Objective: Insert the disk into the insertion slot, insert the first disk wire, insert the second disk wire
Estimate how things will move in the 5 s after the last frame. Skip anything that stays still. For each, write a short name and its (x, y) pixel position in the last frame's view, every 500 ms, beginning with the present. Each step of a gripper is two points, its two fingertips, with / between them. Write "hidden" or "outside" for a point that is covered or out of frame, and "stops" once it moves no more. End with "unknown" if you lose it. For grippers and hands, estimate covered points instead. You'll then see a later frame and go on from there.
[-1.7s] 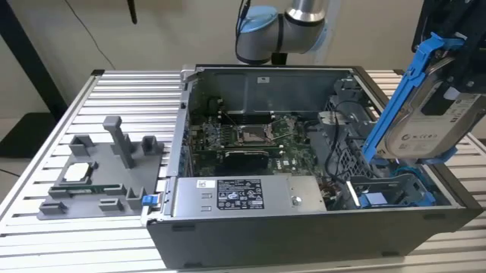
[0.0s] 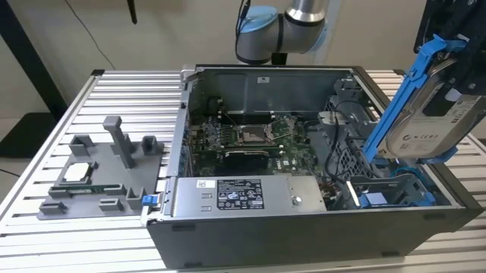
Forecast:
hard disk in blue caddy: (432, 108) (432, 111) (431, 113) (431, 116) (430, 118) (428, 121) (425, 125) (422, 129) (419, 133) (416, 137) (413, 141)
gripper: (424, 106)/(424, 106) (427, 109)/(427, 109) (428, 113)/(428, 113) (427, 115)/(427, 115) (426, 116)/(426, 116) (423, 121)/(423, 121) (420, 125)/(420, 125) (418, 128)/(418, 128) (416, 132)/(416, 132) (414, 136)/(414, 136) (411, 141)/(411, 141)

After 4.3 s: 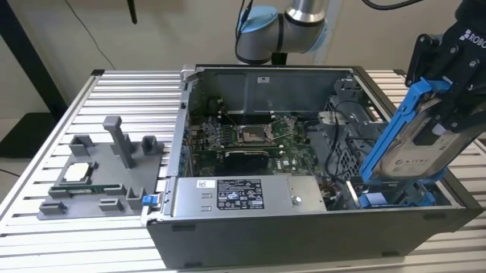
hard disk in blue caddy: (417, 136) (414, 140) (412, 143) (409, 147) (406, 150) (404, 152) (403, 153) (401, 156) (399, 159) (397, 162) (395, 164)
gripper: (415, 135)/(415, 135) (412, 139)/(412, 139) (410, 143)/(410, 143) (407, 147)/(407, 147) (405, 148)/(405, 148) (403, 149)/(403, 149) (402, 150)/(402, 150) (401, 152)/(401, 152) (400, 154)/(400, 154) (398, 158)/(398, 158) (396, 162)/(396, 162)

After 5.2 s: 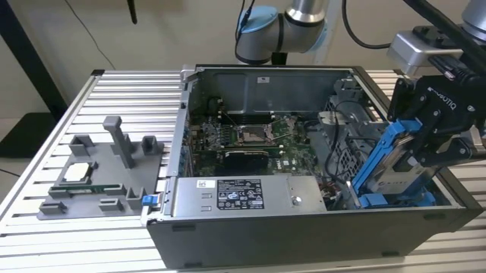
hard disk in blue caddy: (394, 165) (394, 165) (394, 166) (392, 168) (390, 171) (387, 175) (384, 182) (380, 188) (377, 194) (374, 200) (373, 202)
gripper: (395, 162)/(395, 162) (395, 162)/(395, 162) (395, 162)/(395, 162) (394, 164)/(394, 164) (391, 168)/(391, 168) (389, 172)/(389, 172) (387, 174)/(387, 174) (387, 174)/(387, 174) (390, 171)/(390, 171) (382, 139)/(415, 188) (384, 135)/(416, 183)

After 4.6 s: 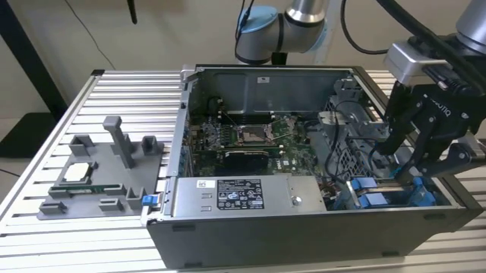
gripper: (383, 138)/(415, 187) (384, 134)/(417, 182) (384, 126)/(417, 173) (380, 120)/(411, 164) (378, 120)/(408, 163) (375, 117)/(403, 158) (373, 118)/(401, 159) (373, 120)/(399, 159) (381, 143)/(381, 143) stops

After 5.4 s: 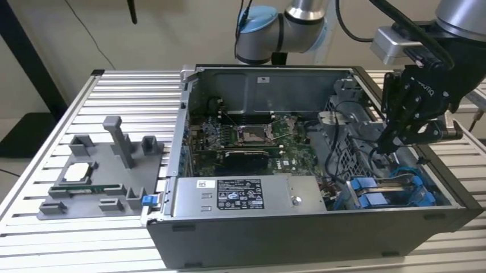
black disk wire: (361, 139) (363, 139) (365, 139) (368, 138) (369, 138) (371, 137) (372, 137) stops
gripper: (386, 148)/(386, 148) (391, 151)/(391, 151) (395, 154)/(395, 154) (400, 156)/(400, 156) (402, 158)/(402, 158) (403, 160)/(403, 160) (405, 161)/(405, 161) stops

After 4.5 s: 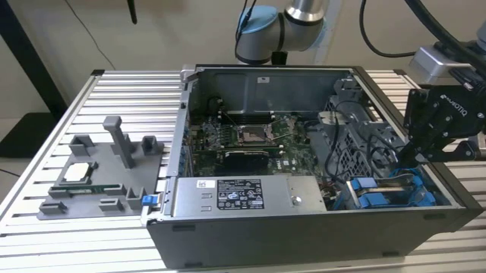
gripper: (405, 162)/(405, 162) (406, 164)/(406, 164) (405, 168)/(405, 168) (405, 171)/(405, 171) (405, 172)/(405, 172) stops

